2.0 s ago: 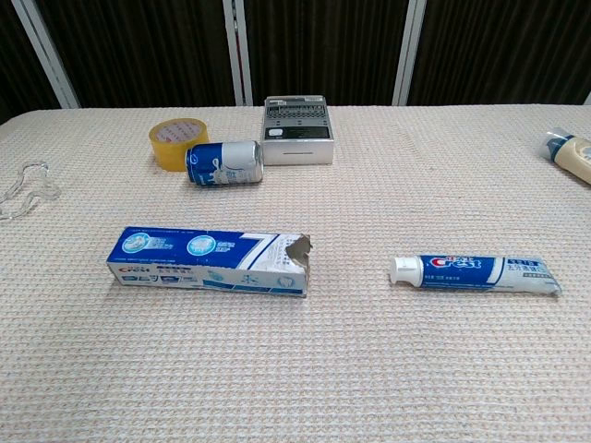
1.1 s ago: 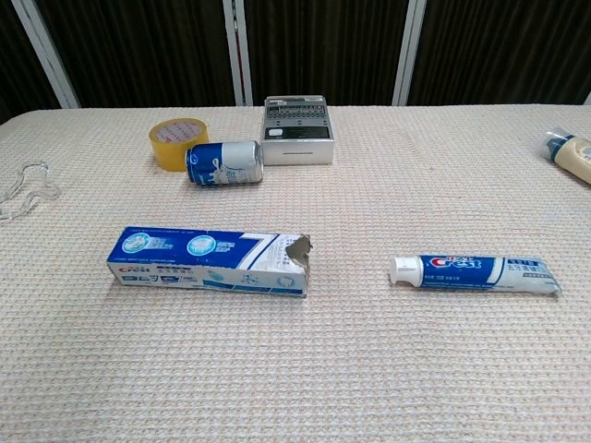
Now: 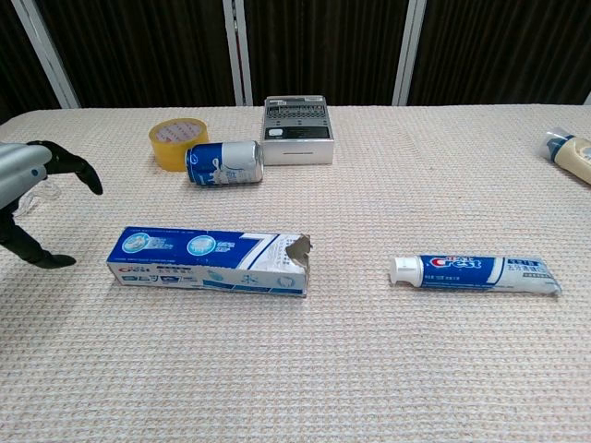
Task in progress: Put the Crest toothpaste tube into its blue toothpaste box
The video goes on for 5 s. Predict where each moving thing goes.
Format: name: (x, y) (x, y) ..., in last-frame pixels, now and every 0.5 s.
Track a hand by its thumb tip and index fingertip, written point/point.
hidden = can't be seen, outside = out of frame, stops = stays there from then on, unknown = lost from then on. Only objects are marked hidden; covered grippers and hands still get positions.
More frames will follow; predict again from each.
blue Crest toothpaste box: (210, 261) (210, 261) (210, 261) (210, 261) (210, 261) (209, 257) (209, 236) (173, 166) (141, 134) (128, 121) (130, 114)
left hand: (73, 261)/(100, 192) (121, 271)/(150, 197) (180, 280)/(203, 213) (176, 286)/(198, 224) (172, 291)/(193, 231) (172, 280)/(189, 233) (175, 262)/(187, 217) (136, 196)/(147, 145) (104, 167)/(112, 113) (90, 156)/(97, 100) (91, 147)/(98, 90)
right hand: outside outside outside outside outside outside outside outside (484, 271)/(432, 191) (490, 279)/(445, 207) (503, 293)/(465, 229)

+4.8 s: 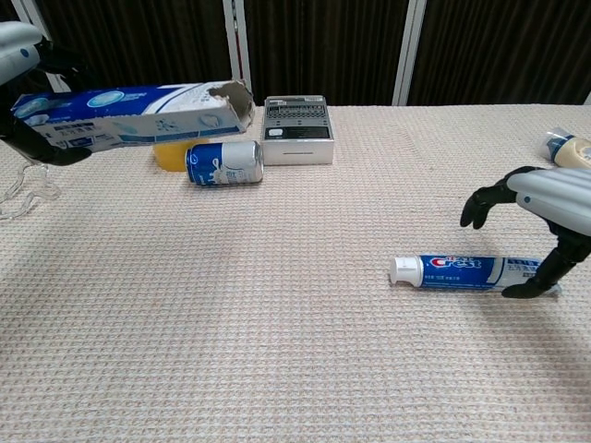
blue Crest toothpaste box: (129, 119) (130, 105) (125, 120) (128, 132) (144, 116) (157, 96) (148, 83) (142, 114) (142, 143) (160, 155) (181, 157)
Crest toothpaste tube: (475, 274) (475, 274) (475, 274) (475, 273) (480, 264) (487, 250) (494, 210) (497, 85) (420, 1) hidden (420, 2)
left hand: (90, 152)/(98, 96) (93, 140)/(99, 82) (88, 153)/(93, 97) (91, 165)/(95, 110) (110, 163)/(111, 104) (130, 160)/(123, 98) (132, 163)/(120, 103) (127, 188)/(117, 130) (127, 212)/(120, 155) (139, 220)/(137, 162) (159, 221)/(157, 163)
right hand: (504, 293)/(464, 224) (501, 293)/(468, 236) (509, 293)/(481, 243) (519, 294)/(495, 247) (523, 288)/(506, 246) (524, 274)/(515, 238) (526, 222)/(524, 186) outside outside outside outside

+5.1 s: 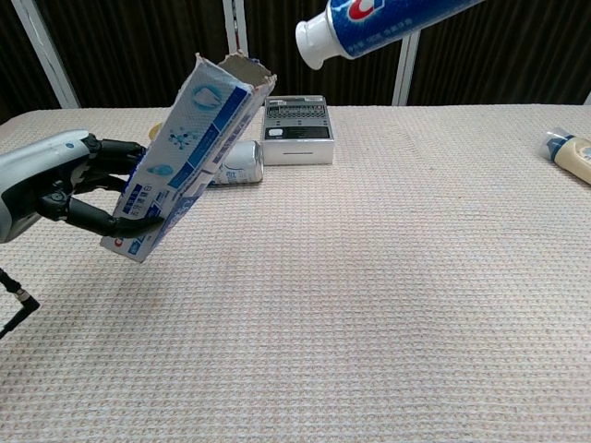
blue Crest toothpaste box: (186, 158) (203, 170) (212, 173) (224, 174) (240, 171) (259, 163) (253, 131) (248, 116) (229, 83) (226, 48) (83, 18)
Crest toothpaste tube: (420, 2) (397, 15) (397, 35) (386, 68) (368, 102) (341, 119) (336, 83) (329, 86) (315, 52) (317, 16) hidden
left hand: (163, 221)/(162, 163) (176, 232)/(176, 172) (184, 233)/(185, 172) (190, 230)/(194, 171) (198, 221)/(204, 167) (209, 208)/(214, 156) (202, 176)/(201, 126) (194, 163)/(192, 110) (171, 138)/(167, 82) (158, 118)/(152, 52) (55, 32)/(102, 0)
right hand: outside outside (486, 19)/(480, 0) (441, 68)/(432, 16) (399, 113)/(387, 45) (372, 142)/(361, 82) (365, 93)/(346, 54) (370, 72)/(351, 41) outside outside outside

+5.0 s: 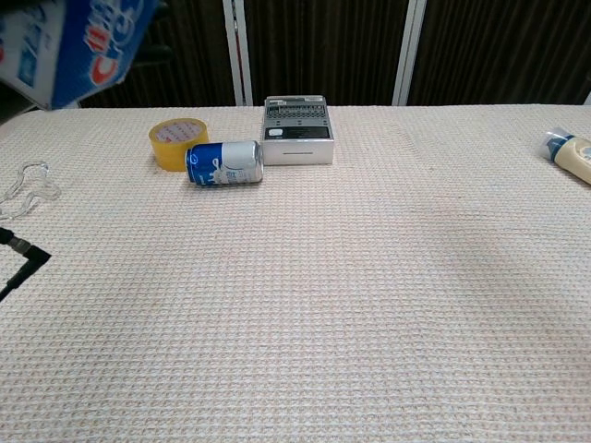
blue Crest toothpaste box: (83, 18) hidden hidden hidden hidden (30, 50) (145, 119) (192, 255) (198, 258) (176, 242) (189, 253)
left hand: (55, 32)/(102, 0) outside outside outside outside (0, 88)/(66, 33) (98, 167)/(103, 117) (158, 278)/(158, 233) (164, 278)/(165, 233) (147, 260)/(149, 214) (155, 273)/(164, 221)

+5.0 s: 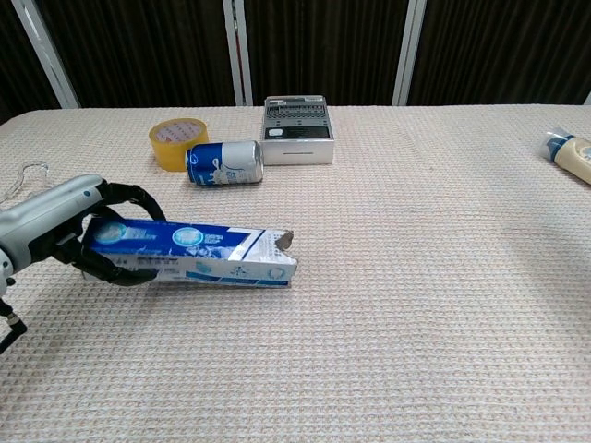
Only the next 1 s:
left hand: (155, 273)/(164, 221) (131, 277)/(151, 198) outside

